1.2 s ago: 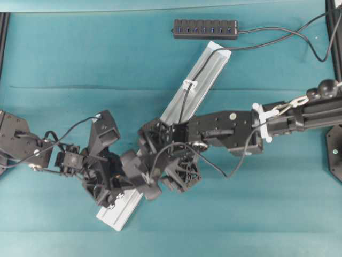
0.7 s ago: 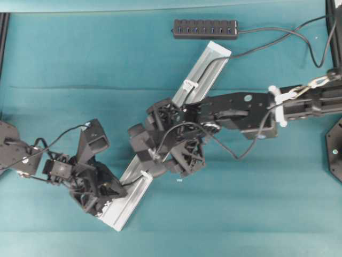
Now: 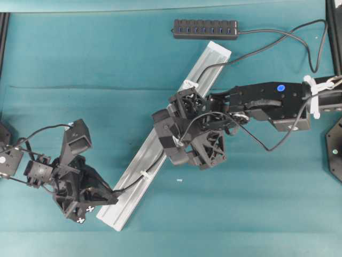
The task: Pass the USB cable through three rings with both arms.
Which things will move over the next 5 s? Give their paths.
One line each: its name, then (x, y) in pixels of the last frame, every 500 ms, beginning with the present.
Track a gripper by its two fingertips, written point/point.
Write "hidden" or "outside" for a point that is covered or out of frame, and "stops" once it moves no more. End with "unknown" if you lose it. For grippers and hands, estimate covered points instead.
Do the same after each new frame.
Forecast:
robot's left gripper: (116, 197)/(117, 200) (115, 197)/(116, 200) (115, 197)/(115, 200) (115, 197)/(115, 200) (108, 185)/(115, 212) (107, 181)/(111, 213) (108, 174)/(105, 211) (108, 152)/(103, 191) (98, 137)/(89, 179) (75, 108)/(67, 153) (60, 93)/(51, 140)
robot's right gripper: (179, 157)/(166, 125) (177, 156)/(165, 123) (176, 156)/(164, 122) (171, 154)/(161, 121) (168, 155)/(160, 121) (168, 156)/(162, 122) (166, 153)/(162, 118) (170, 146)/(167, 108) (175, 136)/(175, 94) (200, 123)/(203, 81) (246, 122)/(246, 81)

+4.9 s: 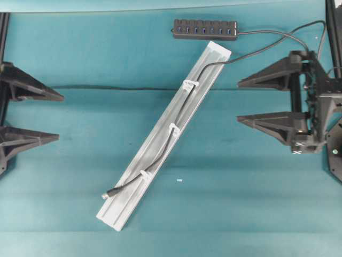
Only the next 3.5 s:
robot's left gripper: (61, 94)/(53, 141) (53, 90)/(44, 139) (45, 86)/(34, 136) (35, 81)/(24, 133) (34, 80)/(22, 132) (32, 79)/(20, 132) (29, 78)/(17, 131) (22, 77)/(8, 131)
robot's right gripper: (243, 121)/(243, 80) (253, 120)/(253, 78) (263, 118)/(262, 76) (277, 119)/(274, 77) (285, 118)/(282, 76) (291, 118)/(289, 76) (317, 110)/(314, 64) (286, 125)/(283, 83)

